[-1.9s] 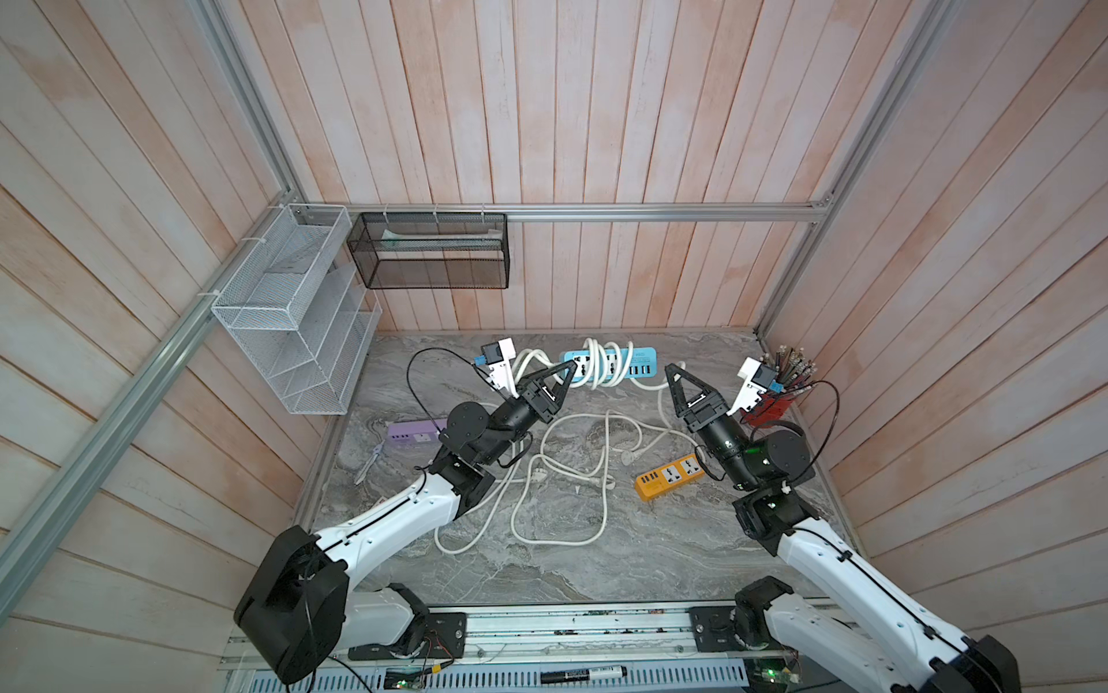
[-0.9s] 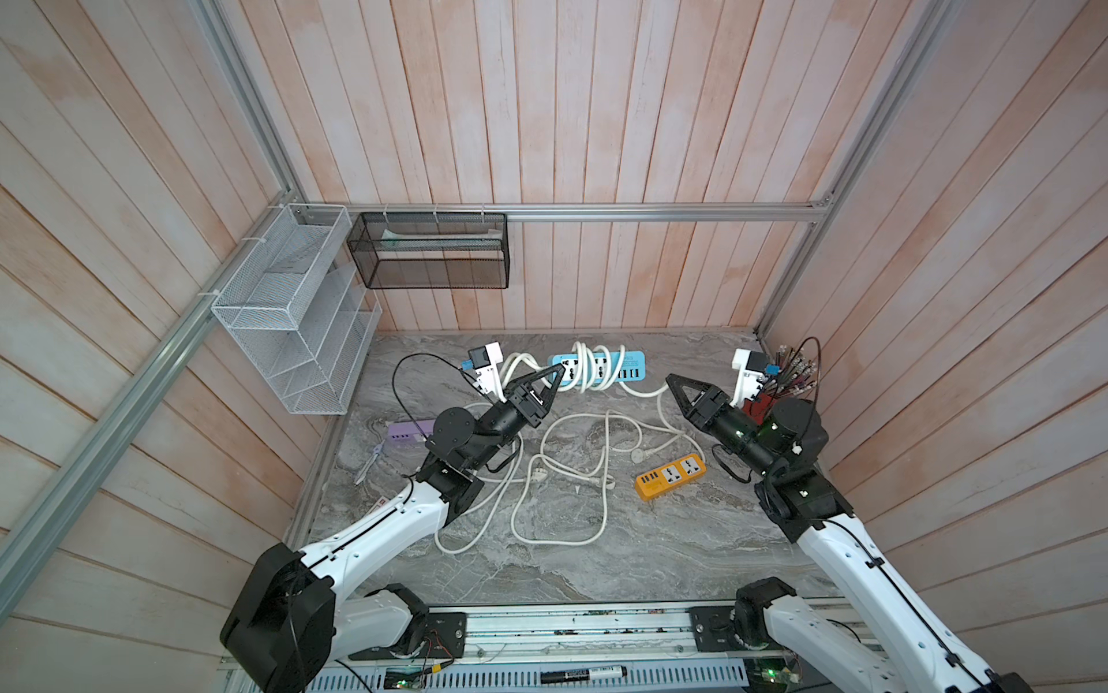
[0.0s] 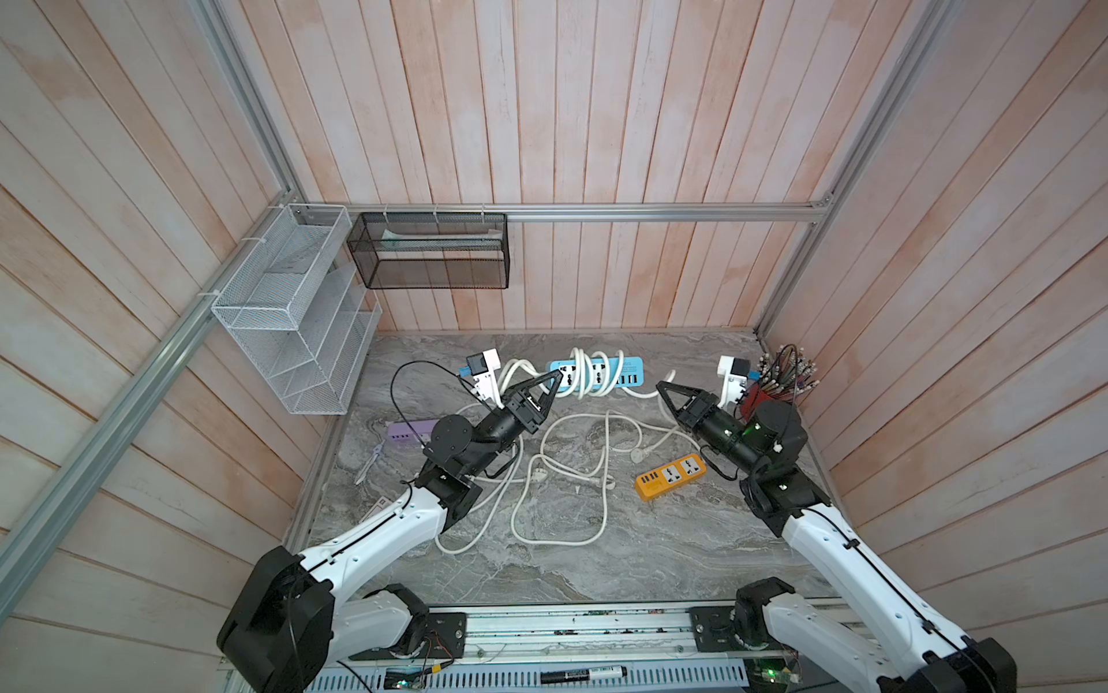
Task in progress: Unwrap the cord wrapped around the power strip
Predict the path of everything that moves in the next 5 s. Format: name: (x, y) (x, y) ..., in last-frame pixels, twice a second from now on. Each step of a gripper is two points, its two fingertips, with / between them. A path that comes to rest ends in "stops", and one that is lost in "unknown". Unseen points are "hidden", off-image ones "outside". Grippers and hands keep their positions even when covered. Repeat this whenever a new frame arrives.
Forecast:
blue power strip: (596, 372) (595, 373) (587, 378) (572, 340) (576, 333) (574, 388) (563, 369) (562, 325) (561, 326) (561, 335) (565, 344)
white cord of the blue power strip: (589, 378) (589, 378) (590, 375) (575, 348) (572, 345) (583, 371) (577, 361) (569, 344) (567, 350) (573, 365) (575, 371)
robot's left gripper: (555, 373)/(560, 373) (554, 376)/(558, 376) (554, 397)/(558, 396) (529, 342)/(534, 342) (537, 324)/(540, 324) (539, 397)/(542, 395) (526, 370)/(531, 367) (525, 330)/(529, 329) (518, 326)/(522, 325) (518, 338)/(522, 338) (525, 345)/(528, 344)
robot's right gripper: (660, 384)/(660, 385) (674, 370)/(675, 371) (697, 346)/(697, 346) (682, 368)/(682, 368) (656, 373)/(657, 373) (681, 320)/(682, 321) (699, 326)/(700, 326) (656, 384)/(658, 385) (650, 404)/(662, 408) (659, 354)/(691, 352) (613, 379)/(642, 355)

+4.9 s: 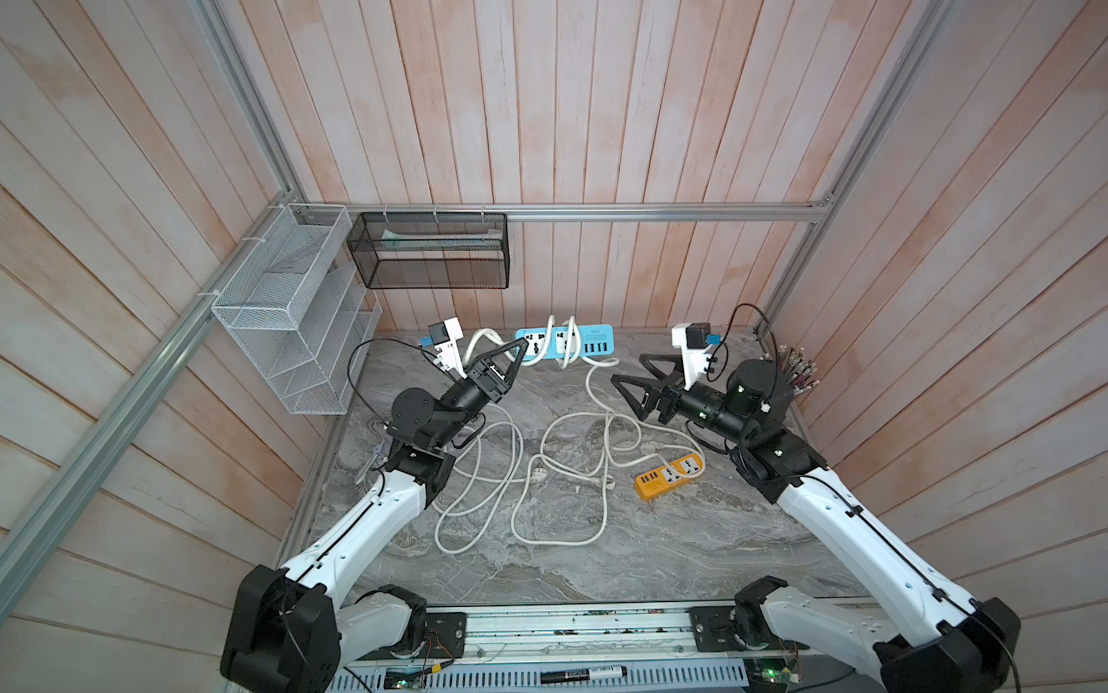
blue power strip: (564, 341) (567, 350) (571, 353) (571, 353) (576, 360) (575, 370) (562, 340) (554, 325) (555, 366) (536, 327) (528, 303)
white cord of the blue power strip: (575, 369) (576, 375) (578, 377) (577, 377) (583, 381) (590, 381) (567, 377) (568, 375) (583, 395) (575, 385) (570, 379)
robot's left gripper: (522, 342)/(525, 342) (526, 350)/(529, 348) (528, 352)/(531, 351) (527, 350)/(530, 349) (536, 365)/(539, 364) (533, 372)/(536, 370) (523, 339)/(526, 337) (509, 327)/(511, 326) (518, 390)/(520, 388) (507, 366)/(511, 363) (481, 300)/(484, 299)
robot's right gripper: (614, 377)/(641, 358) (603, 403)/(635, 367) (589, 396)/(614, 367) (602, 378)/(604, 376) (618, 341)/(620, 340) (649, 328)/(651, 327) (597, 400)/(598, 397) (603, 408)/(604, 407) (643, 327)/(645, 327) (674, 340)/(675, 339) (645, 402)/(647, 402)

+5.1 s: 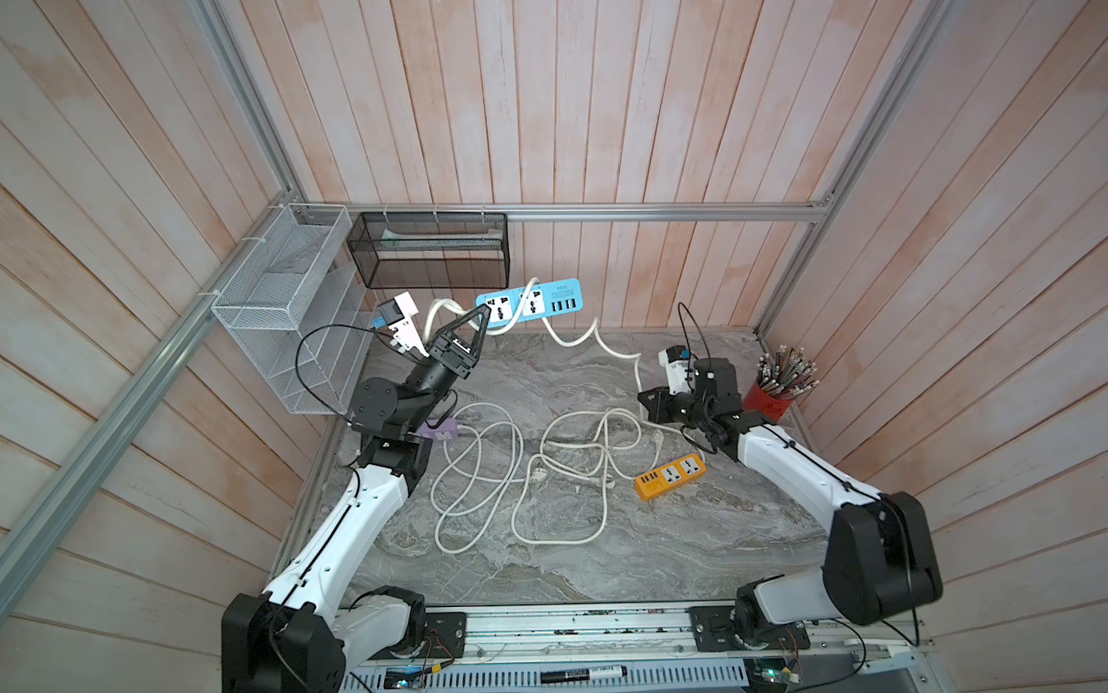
blue power strip: (530, 303) (536, 363) (543, 368) (547, 345) (550, 354) (551, 354) (553, 358) (557, 370) (557, 362) (555, 340) (556, 346)
white cord of the blue power strip: (570, 379) (574, 398) (579, 400) (576, 390) (577, 394) (579, 394) (581, 394) (583, 401) (582, 398) stops
robot's left gripper: (484, 309)/(487, 308) (494, 372)/(496, 370) (504, 369)/(507, 366) (506, 341)/(509, 338) (509, 352)/(512, 348) (509, 353)/(512, 349) (510, 352)/(512, 349) (518, 374)/(520, 370) (515, 354)/(518, 350) (513, 335)/(516, 330) (514, 341)/(517, 337)
robot's right gripper: (639, 395)/(641, 395) (639, 331)/(657, 332) (652, 341)/(686, 328) (590, 445)/(617, 405) (588, 422)/(618, 384) (581, 397)/(583, 394) (606, 381)/(607, 380) (634, 313)/(639, 310) (612, 388)/(641, 349) (577, 444)/(604, 399) (580, 417)/(608, 380)

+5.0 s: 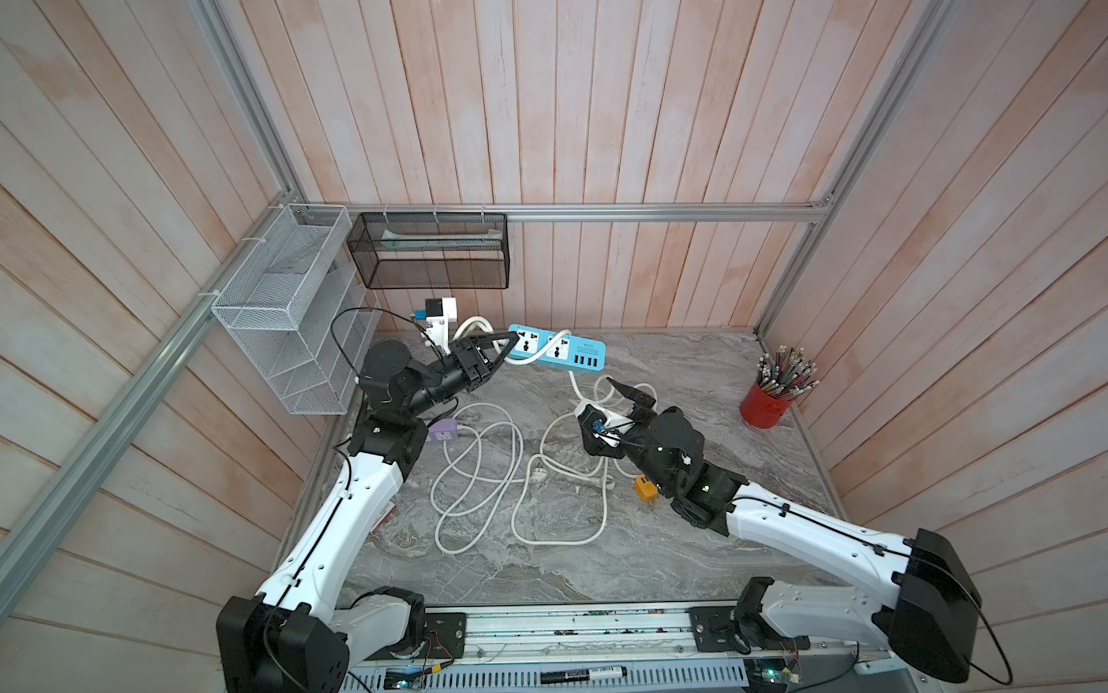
blue power strip: (556, 346) (556, 345) (559, 364) (545, 343) (544, 303) (568, 335) (576, 346) (576, 348) (576, 345) (583, 344) (610, 334)
white cord of the blue power strip: (582, 390) (582, 390) (599, 381) (590, 411) (568, 431) (574, 434) (575, 437) (575, 437) (575, 437) (576, 435) (578, 426)
robot's left gripper: (514, 341)/(517, 337) (513, 339)/(515, 335) (517, 358)/(520, 353) (508, 341)/(511, 337) (502, 306)/(504, 305) (525, 329)/(526, 329) (533, 339)/(533, 341) (535, 340)/(535, 341) (535, 338)/(535, 340) (532, 336)/(535, 339) (491, 339)/(509, 346)
robot's right gripper: (580, 417)/(608, 380) (600, 389)/(602, 387) (650, 324)/(653, 322) (623, 396)/(624, 393) (596, 433)/(614, 410) (629, 357)/(641, 347) (623, 334)/(617, 328) (618, 341)/(613, 336) (608, 345)/(607, 344) (611, 344)/(610, 343) (644, 333)/(643, 332)

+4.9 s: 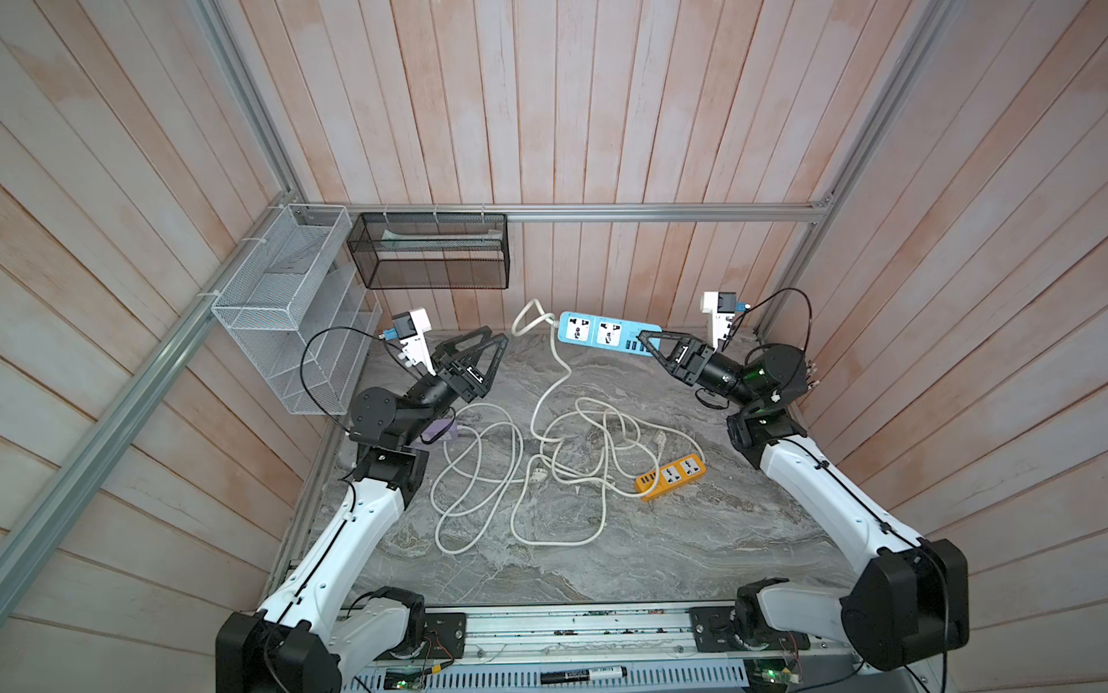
blue power strip: (609, 334) (615, 333) (613, 333) (611, 334) (606, 335) (599, 338) (634, 343) (668, 348) (680, 350) (677, 358) (688, 373)
robot's left gripper: (489, 330)/(505, 338) (508, 364)/(529, 369) (523, 355)/(551, 364) (541, 349)/(555, 357) (542, 339)/(555, 345) (545, 339)/(546, 340) (511, 329)/(512, 330) (491, 346)/(493, 346) (465, 362)/(507, 362) (451, 349)/(495, 349) (455, 358)/(499, 360)
robot's right gripper: (640, 334)/(640, 333) (647, 332)/(645, 332) (648, 332)/(643, 333) (645, 336)/(638, 337) (644, 336)/(636, 339) (634, 338)/(625, 343) (645, 350)/(641, 354) (686, 353)/(691, 358) (701, 352)/(706, 358) (688, 356)/(693, 363) (694, 375)/(700, 383)

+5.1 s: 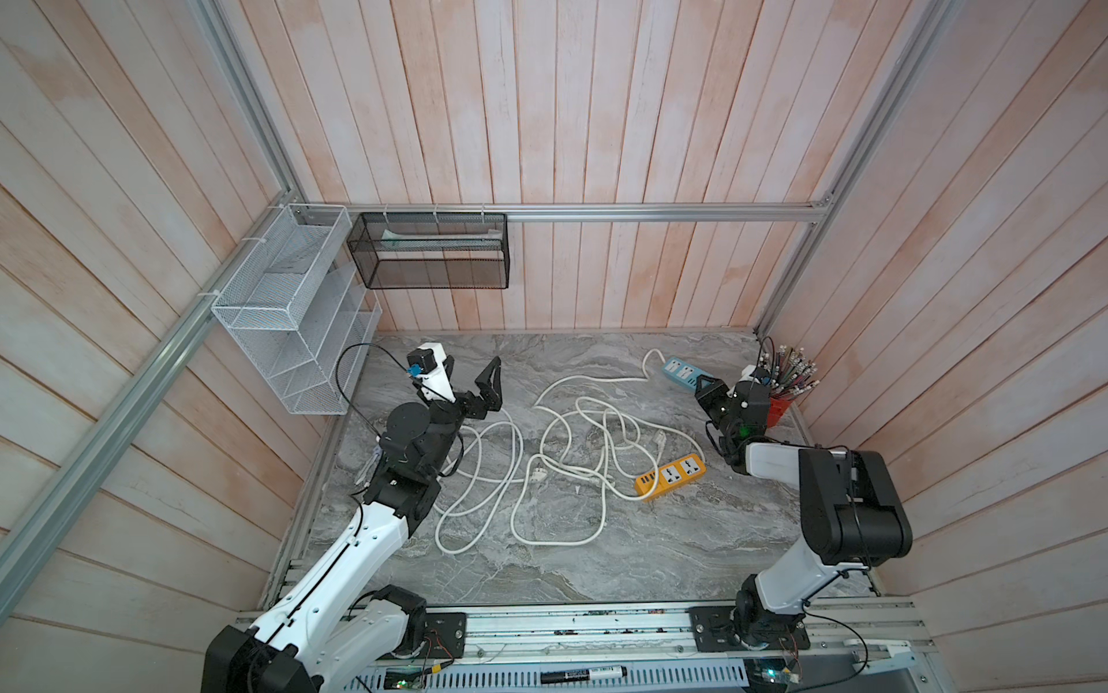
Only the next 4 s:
blue power strip: (691, 376) (695, 391) (691, 402) stops
robot's left gripper: (454, 358)/(499, 360) (452, 364)/(497, 366) (437, 371)/(484, 368) (411, 401)/(458, 390) (385, 443)/(431, 429) (388, 433)/(433, 422) (408, 422)/(451, 420) stops
robot's right gripper: (700, 378)/(706, 386) (699, 393)/(713, 415) (708, 391)/(729, 418) (731, 373)/(767, 393) (733, 414)/(776, 430) (726, 420)/(770, 433) (703, 420)/(746, 423) stops

